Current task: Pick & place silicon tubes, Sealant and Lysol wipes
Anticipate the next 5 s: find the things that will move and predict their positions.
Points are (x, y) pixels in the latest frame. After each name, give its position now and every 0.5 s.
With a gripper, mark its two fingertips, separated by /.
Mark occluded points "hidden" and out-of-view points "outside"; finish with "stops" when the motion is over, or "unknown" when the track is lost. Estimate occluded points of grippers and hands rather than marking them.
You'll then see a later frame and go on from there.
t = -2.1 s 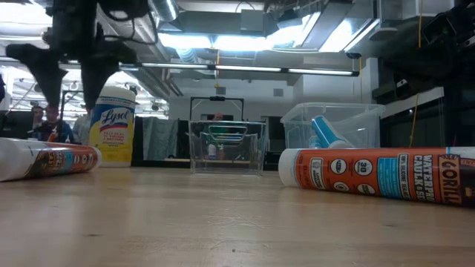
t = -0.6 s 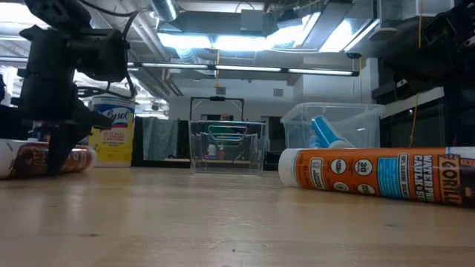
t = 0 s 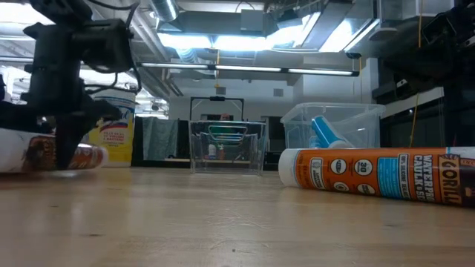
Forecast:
orange and white sealant tube: (41, 153) (115, 107) (190, 71) (210, 65) (228, 79) (226, 106) (215, 114) (213, 116) (212, 117) (210, 119) (217, 129)
robot's left gripper: (34, 169)/(63, 169) (125, 128)/(148, 119) (207, 81)/(219, 64) (218, 73)/(226, 56) (234, 92)/(243, 77) (229, 116)/(240, 104) (219, 126)/(232, 115) (211, 130)/(226, 120) (210, 131)/(226, 120) (209, 131)/(226, 120) (213, 129)/(229, 117)

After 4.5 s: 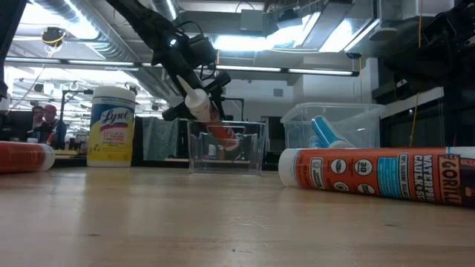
orange and white sealant tube: (210, 119) (217, 129) (223, 139) (226, 143) stops
robot's left gripper: (209, 131)/(226, 120) (213, 129)/(229, 117) (214, 129)/(232, 114) (222, 116)/(239, 100) (217, 77)/(231, 60) (158, 68)/(175, 56) (101, 72)/(122, 69) (82, 82)/(100, 83) (58, 89)/(74, 94) outside/(1, 121) outside

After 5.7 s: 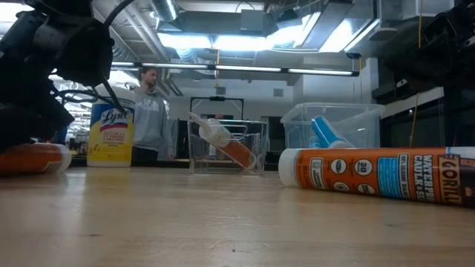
orange and white sealant tube: (18, 159) (21, 159) (26, 155) (60, 123) (114, 74) (162, 70) (180, 74) (203, 59) (239, 2) hidden hidden
robot's left gripper: outside outside outside outside/(4, 128) (106, 80)/(127, 73) (174, 81)/(191, 69) (183, 87)/(198, 74) (201, 82)/(215, 67) outside outside outside

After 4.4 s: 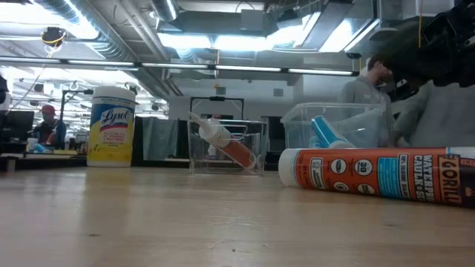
orange and white sealant tube: hidden hidden hidden hidden (238, 7) (238, 27) (238, 57) (233, 86) (228, 92) (222, 98) (221, 113)
robot's left gripper: outside outside outside outside (240, 17)/(250, 2) (236, 42)/(248, 29) (239, 69)/(252, 56) (231, 102)/(246, 91) (229, 106)/(245, 93) (215, 110)/(232, 100) (215, 121)/(233, 112)

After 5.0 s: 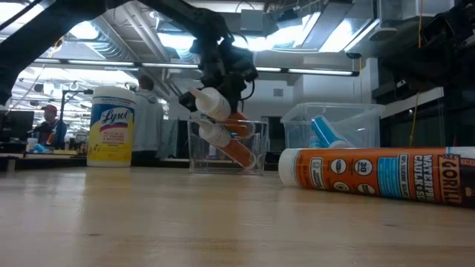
orange and white sealant tube: (221, 113) (223, 114) (223, 115) (231, 123) (236, 125) (235, 125) (233, 126) stops
robot's left gripper: (215, 121)/(233, 112) (216, 123)/(234, 114) (216, 123)/(234, 114) (217, 124)/(239, 112) (225, 113)/(247, 99) (245, 85)/(263, 68) (251, 54)/(267, 37) (220, 58)/(237, 46) (212, 67)/(232, 59) (204, 77)/(225, 70) (205, 85)/(225, 78)

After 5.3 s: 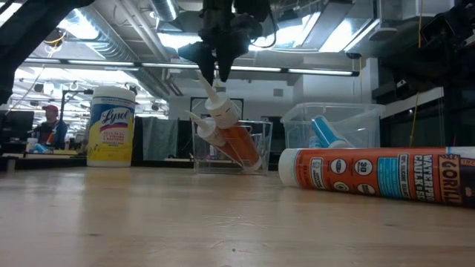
orange and white sealant tube: (232, 126) (232, 128) (233, 129) (237, 138) stops
robot's left gripper: (209, 86)/(221, 82) (214, 85)/(215, 85) (217, 97)/(217, 97) (227, 101)/(228, 101) (233, 99)/(233, 99) (259, 66)/(259, 66) (274, 50)/(275, 50) (297, 17)/(298, 16) outside outside outside
robot's right gripper: (385, 58)/(382, 61) (385, 58)/(382, 61) (385, 58)/(382, 61) (385, 58)/(382, 61) (385, 58)/(382, 61) (385, 58)/(382, 61) (385, 58)/(382, 61) (385, 58)/(382, 61) (385, 58)/(382, 60) (385, 54)/(382, 57) (385, 29)/(383, 33)

